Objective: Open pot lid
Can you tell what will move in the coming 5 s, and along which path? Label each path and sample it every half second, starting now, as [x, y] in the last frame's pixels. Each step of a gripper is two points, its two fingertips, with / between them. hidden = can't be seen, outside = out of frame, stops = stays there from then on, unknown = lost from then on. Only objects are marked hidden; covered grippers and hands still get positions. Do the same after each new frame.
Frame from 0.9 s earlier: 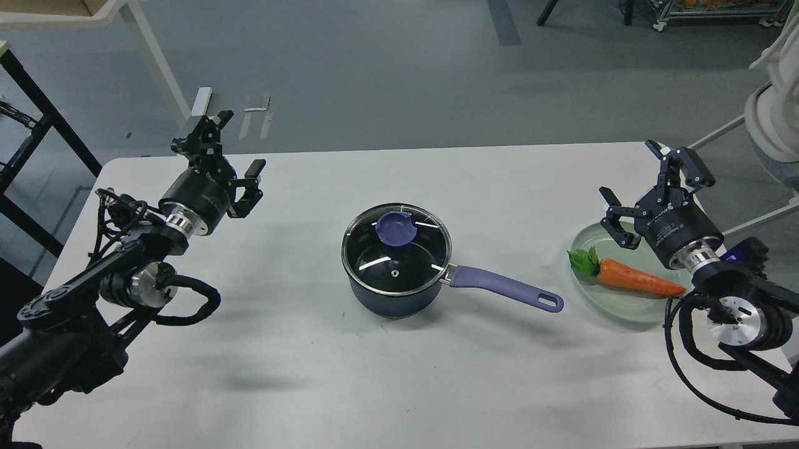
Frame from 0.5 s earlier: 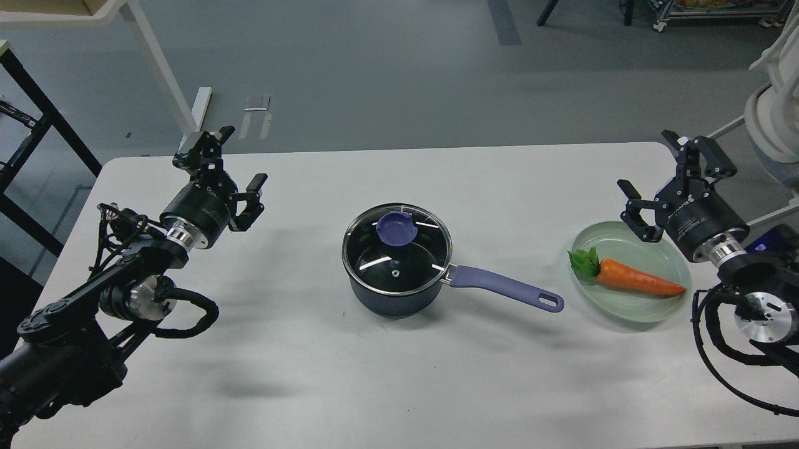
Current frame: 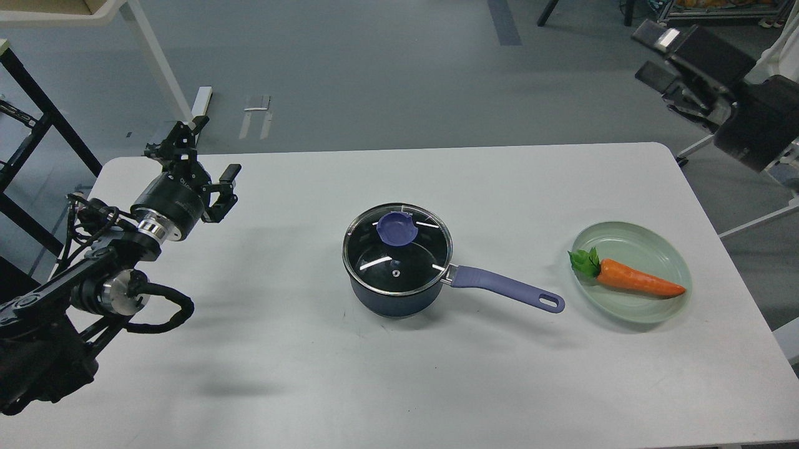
glass lid with purple knob: [397, 249] [397, 249] [397, 249] [397, 249] [397, 249] [396, 249] [395, 249] [393, 250] [393, 250] [391, 243] [278, 219]
robot's left gripper: [199, 117]/[231, 160] [196, 103]/[231, 147] [200, 102]/[235, 146] [202, 100]/[238, 144] [205, 98]/[240, 143] [261, 85]/[265, 122] [384, 208]/[356, 169] [415, 247]/[391, 205] [417, 248]/[393, 210] [420, 232]/[411, 218] [294, 174]/[283, 161]
robot's right gripper: [624, 40]/[631, 72] [489, 229]/[514, 193] [502, 300]/[513, 264] [507, 299]/[513, 279] [510, 306]/[516, 289] stops

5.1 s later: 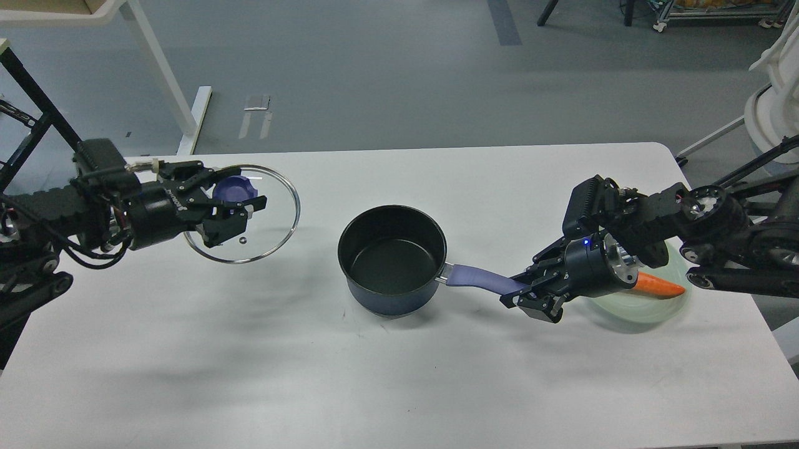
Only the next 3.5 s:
glass lid with purple knob: [242, 213] [201, 270] [191, 287] [192, 290] stops
robot's left gripper: [262, 192]/[250, 179] [218, 252]/[203, 238] [212, 272]/[183, 249] [220, 253]/[183, 230] [179, 108]/[181, 153] [184, 92]/[211, 140] [195, 117]/[224, 162] [200, 124]/[236, 166]
robot's right gripper: [506, 302]/[511, 289] [506, 303]/[510, 289] [506, 304]/[511, 291] [506, 304]/[511, 290] [506, 307]/[513, 287] [501, 262]/[525, 223] [595, 87]/[607, 122] [608, 131]/[582, 179]

